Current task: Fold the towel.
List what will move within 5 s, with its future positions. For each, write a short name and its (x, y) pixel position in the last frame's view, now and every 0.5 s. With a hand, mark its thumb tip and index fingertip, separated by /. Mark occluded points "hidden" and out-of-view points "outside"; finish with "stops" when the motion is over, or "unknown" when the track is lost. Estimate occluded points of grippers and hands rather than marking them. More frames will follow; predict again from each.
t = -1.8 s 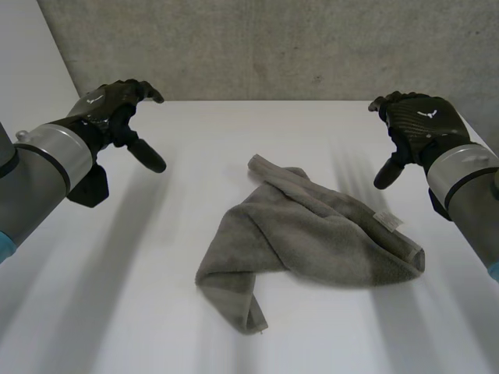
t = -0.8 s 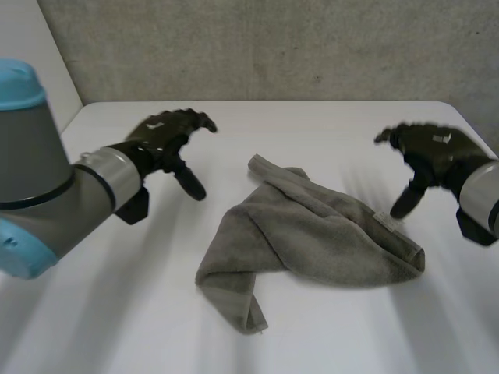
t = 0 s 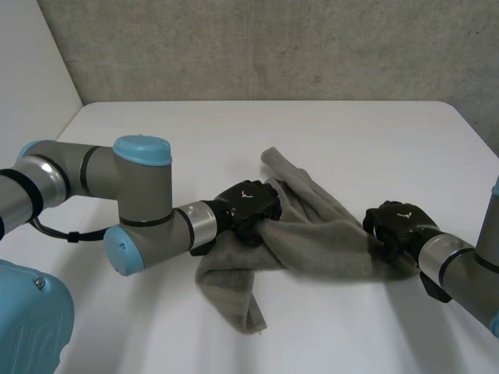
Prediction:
gray towel: (298, 238) (281, 257) (275, 266) stops
left robot hand: (256, 241)/(275, 217) (220, 279)/(244, 251) (212, 289)/(245, 237) (226, 259)/(265, 205) (226, 248)/(266, 209) (218, 255)/(257, 225) (215, 258)/(251, 232) (200, 262)/(233, 238) (175, 270)/(212, 231) (182, 265)/(223, 206) (238, 302)/(286, 246)
right robot hand: (387, 256)/(367, 230) (364, 252)/(339, 225) (362, 250)/(334, 220) (373, 276)/(334, 221) (377, 299)/(334, 228) (378, 298)/(338, 235) (378, 284)/(344, 240) (375, 273)/(346, 244) (366, 283)/(339, 255) (363, 291)/(337, 267) (366, 291)/(338, 266)

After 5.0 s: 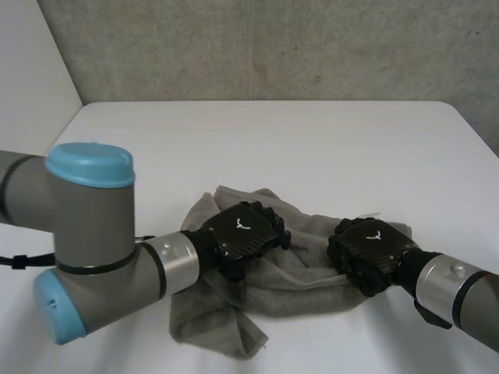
gray towel: (273, 265) (273, 266) (273, 266) (273, 266) (272, 261) (271, 239) (270, 212) (267, 203) stops
left robot hand: (238, 302)/(286, 246) (246, 287)/(275, 264) (236, 297)/(271, 273) (235, 293)/(267, 270) (217, 248)/(242, 225) (208, 241)/(230, 216) (204, 246)/(224, 220) (203, 258)/(223, 229) (196, 260)/(213, 232) (172, 239)/(186, 217) (155, 225)/(168, 201)
right robot hand: (366, 291)/(338, 266) (372, 298)/(342, 272) (365, 313)/(334, 278) (380, 309)/(346, 277) (379, 257)/(344, 230) (374, 248)/(341, 220) (369, 252)/(337, 222) (367, 256)/(337, 225) (367, 259)/(338, 228) (369, 260)/(340, 228) (372, 265)/(349, 238)

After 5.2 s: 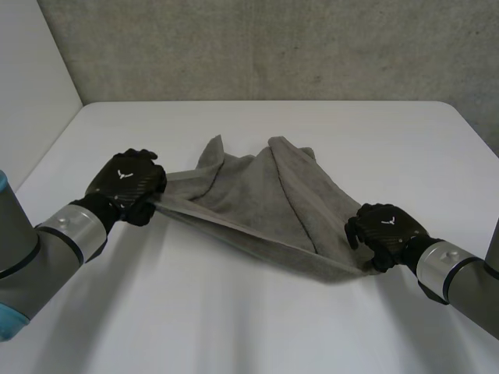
gray towel: (268, 208) (271, 211) (274, 213) (274, 214) (274, 214) (274, 215) (276, 217) (278, 220) (278, 224) (277, 230) (277, 233)
left robot hand: (146, 217)/(158, 194) (138, 216)/(150, 193) (141, 223)/(153, 199) (142, 224)/(154, 201) (143, 225)/(155, 202) (142, 225)/(154, 201) (134, 216)/(148, 191) (126, 207)/(141, 181) (119, 215)/(137, 189) (113, 234)/(135, 209) (116, 255)/(139, 209)
right robot hand: (373, 269)/(353, 245) (392, 261)/(363, 210) (407, 259)/(381, 228) (402, 261)/(382, 239) (399, 258)/(382, 240) (404, 250)/(386, 236) (419, 222)/(399, 208) (434, 195)/(413, 180) (437, 194)/(415, 178) (430, 212)/(408, 195) (428, 219)/(404, 202)

